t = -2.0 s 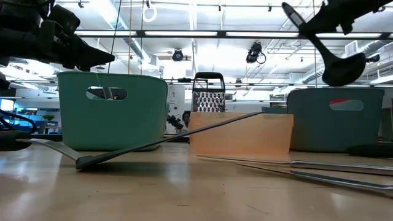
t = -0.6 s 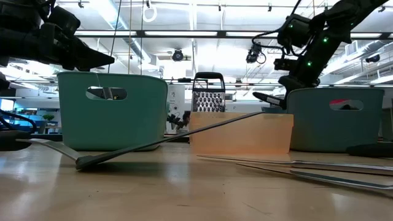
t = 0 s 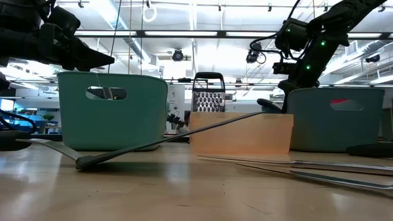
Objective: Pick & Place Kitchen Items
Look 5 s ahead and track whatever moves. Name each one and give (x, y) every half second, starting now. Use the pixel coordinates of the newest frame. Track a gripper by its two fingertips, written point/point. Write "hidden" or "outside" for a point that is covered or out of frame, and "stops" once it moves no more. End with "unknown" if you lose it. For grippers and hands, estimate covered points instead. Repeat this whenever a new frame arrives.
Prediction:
robot's left gripper: (113, 60)/(113, 60) (113, 60)/(113, 60) (113, 61)/(113, 61) (113, 61)/(113, 61) (113, 62)/(112, 62) (108, 58)/(108, 58) (108, 35)/(108, 35) (78, 55)/(77, 53) (20, 91)/outside (24, 149)/outside (14, 162)/outside
robot's right gripper: (282, 112)/(285, 110) (270, 80)/(273, 81) outside (313, 13)/(313, 14) (316, 22)/(316, 22) (315, 32)/(314, 32) (313, 32)/(312, 33) (313, 35)/(312, 36) (313, 36)/(312, 37) (312, 39)/(311, 40) (311, 41)/(310, 42)

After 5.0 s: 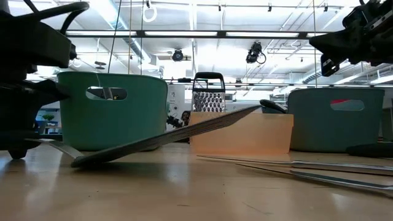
black slotted spatula: (109, 145) (82, 63) (71, 8) (79, 6) (100, 23) (109, 48) (98, 70) (93, 87) (93, 97) (89, 101) hidden
green plastic bin: (113, 111) (113, 111) (113, 111) (113, 111) (113, 111) (113, 111) (113, 111) (113, 111) (107, 110) (99, 108) (99, 108)
robot's left gripper: (14, 162)/outside (19, 102)/outside (82, 17)/(69, 10) (79, 36)/(71, 29) (98, 31)/(95, 34) (99, 37)/(94, 43) (95, 59)/(88, 65) (99, 75)/(91, 80) (99, 81)/(90, 86) (103, 77)/(89, 85) (115, 48)/(105, 57)
robot's right gripper: (311, 41)/(310, 42) (310, 42)/(310, 43) (310, 43)/(309, 44) (310, 43)/(309, 44) (308, 45)/(307, 46) (308, 47)/(307, 48) stops

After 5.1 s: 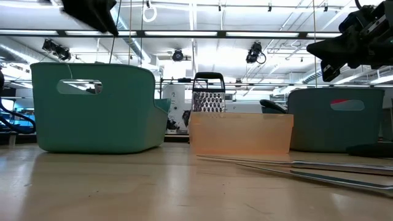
green plastic bin: (99, 108) (99, 108) (99, 108) (105, 110) (117, 113) (128, 115) stops
robot's left gripper: (116, 34)/(106, 34) (110, 40)/(89, 21) (122, 78)/(96, 70) (117, 87)/(106, 84) (121, 92)/(120, 92) (125, 94)/(123, 94) (137, 94)/(137, 94) (130, 109)/(129, 109) (133, 107)/(131, 107) (133, 58)/(124, 55) (105, 23)/(104, 23)

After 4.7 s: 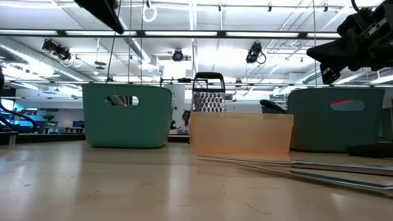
silver table knife: (308, 164) (308, 164) (308, 164) (308, 164) (308, 164) (308, 164) (308, 164) (308, 164) (308, 164) (308, 164) (290, 163)
robot's left gripper: (121, 33)/(115, 29) (102, 34)/(101, 33) (100, 53)/(100, 53) (99, 52)/(98, 51) (100, 49)/(99, 49) (100, 45)/(100, 45) stops
robot's right gripper: (308, 52)/(307, 53) (307, 51)/(306, 52) (307, 50)/(306, 50) (306, 50)/(306, 51) (305, 32)/(304, 33) (287, 26)/(286, 28) (311, 41)/(308, 45) (353, 109)/(336, 119) (381, 147)/(356, 149) (366, 181)/(349, 175) (336, 181)/(330, 177)

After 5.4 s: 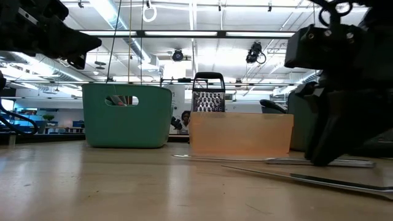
silver table knife: (276, 160) (257, 157) (255, 158) (255, 158) (255, 158) (254, 158) (254, 158) (254, 157) (254, 157) (262, 157) (268, 157)
robot's left gripper: (100, 43)/(99, 42) (108, 38)/(108, 38) (143, 57)/(143, 57) (172, 121)/(172, 121) (174, 140)/(174, 140) (181, 155)/(181, 155) (175, 168)/(175, 168) (173, 171)/(173, 171) (173, 172)/(173, 172) (173, 175)/(173, 175) (180, 181)/(180, 181)
robot's right gripper: (317, 178)/(312, 174) (298, 173)/(294, 169) (303, 175)/(298, 170) (303, 175)/(298, 170) (301, 174)/(296, 170) (299, 174)/(294, 169) (296, 164)/(290, 159) (313, 150)/(301, 146) (333, 170)/(320, 164) (334, 178)/(323, 171) (336, 178)/(330, 175)

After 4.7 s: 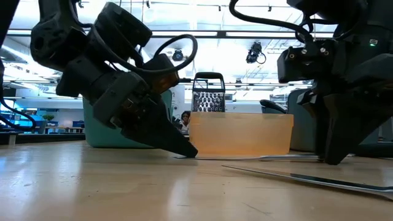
silver table knife: (266, 157) (269, 157) (268, 157) (268, 154) (278, 114) (244, 69) (254, 80) (239, 89) (241, 115) hidden hidden
robot's left gripper: (179, 181)/(179, 181) (181, 180)/(181, 180) (179, 162)/(178, 162) (158, 136)/(157, 136) (125, 107)/(125, 107) (133, 87)/(132, 87) (132, 10)/(132, 9) (122, 22)/(121, 22) (118, 17)/(118, 17) stops
robot's right gripper: (335, 178)/(324, 172) (336, 178)/(330, 174) (329, 166)/(322, 163) (322, 157)/(316, 154) (304, 120)/(299, 120) (284, 82)/(282, 84) (290, 92)/(292, 94) (258, 89)/(261, 89) (250, 112)/(254, 112) (246, 127)/(250, 127) (245, 139)/(252, 139)

